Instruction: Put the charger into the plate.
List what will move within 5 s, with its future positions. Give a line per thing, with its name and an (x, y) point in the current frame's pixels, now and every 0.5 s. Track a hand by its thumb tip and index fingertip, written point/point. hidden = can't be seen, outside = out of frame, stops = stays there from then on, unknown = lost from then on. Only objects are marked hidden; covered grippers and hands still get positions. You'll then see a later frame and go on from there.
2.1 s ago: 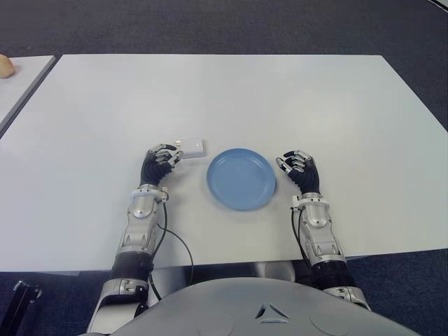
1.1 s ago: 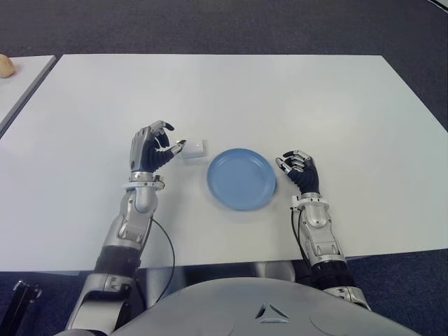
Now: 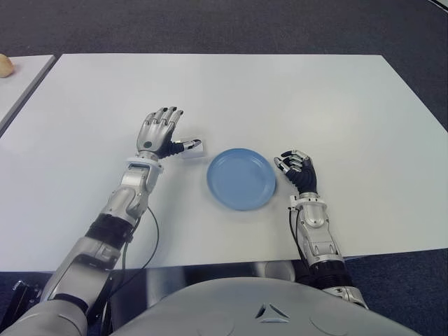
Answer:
left robot hand: (200, 141)/(183, 112) (201, 146)/(186, 119) (202, 154)/(189, 127) (200, 157)/(187, 132) (198, 160)/(184, 136) (196, 159)/(183, 137) (192, 157)/(179, 139) (188, 156)/(175, 140) (185, 155)/(173, 142) (184, 154)/(172, 139) (184, 152)/(173, 134)

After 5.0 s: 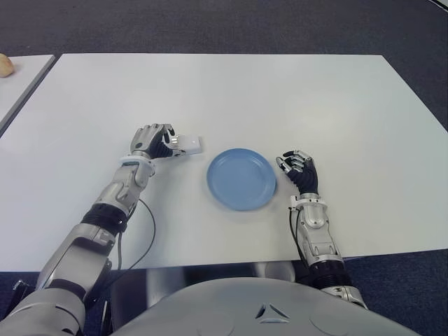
left robot hand: (184, 152)/(173, 134) (183, 148)/(170, 129) (180, 140)/(165, 120) (195, 136)/(180, 108) (199, 139)/(189, 113) (201, 134)/(193, 109) (194, 124)/(192, 97) (170, 136)/(176, 109) (170, 144)/(180, 116) (167, 150)/(179, 123) (169, 153)/(183, 125)

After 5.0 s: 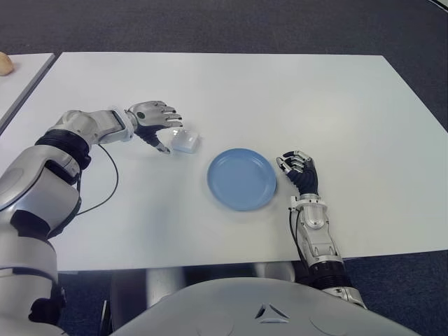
white charger: (185, 141) (185, 141) (185, 141) (185, 141) (185, 141) (185, 141) (183, 142) (182, 142) (179, 143) (175, 142) (174, 143)
left robot hand: (169, 153)/(183, 125) (176, 153)/(187, 126) (181, 150)/(189, 122) (185, 144)/(191, 116) (188, 142)/(191, 115) (188, 144)/(191, 118) (187, 145)/(191, 119) (184, 146)/(191, 122) (178, 144)/(187, 121) (172, 136)/(180, 112) (173, 124)/(180, 99)

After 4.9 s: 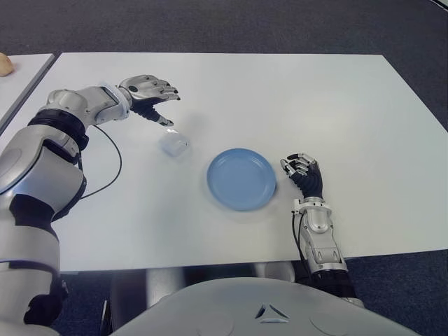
left robot hand: (173, 125)/(180, 99) (172, 127)/(180, 101) (166, 140)/(177, 117) (162, 148)/(176, 126) (162, 154)/(178, 132) (164, 157)/(181, 135) (164, 157)/(183, 132) (165, 158)/(184, 131) (165, 157)/(181, 132) stops

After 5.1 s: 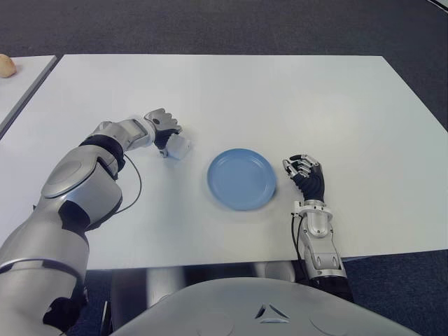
white charger: (178, 146) (185, 140) (192, 131) (205, 114) (216, 113) (236, 141) (238, 163) (233, 175) (230, 180) stops
left robot hand: (166, 156)/(181, 133) (174, 151)/(186, 126) (183, 143)/(192, 117) (195, 128)/(202, 100) (205, 127)/(214, 98) (223, 152)/(237, 126) (223, 170)/(241, 147) (217, 181)/(240, 160) (217, 184)/(244, 164) (219, 185)/(248, 163) (222, 186)/(253, 163)

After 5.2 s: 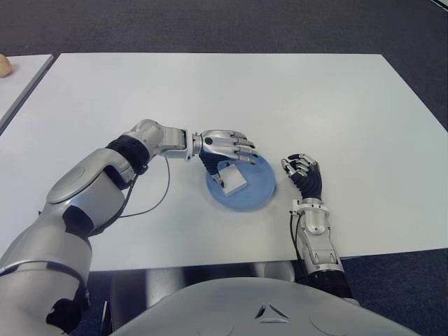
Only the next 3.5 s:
left robot hand: (223, 186)/(255, 163) (228, 153)/(246, 126) (233, 121)/(238, 89) (230, 110)/(227, 81) (216, 131)/(210, 116) (201, 141)/(193, 130) (190, 146)/(181, 137) (188, 149)/(178, 142)

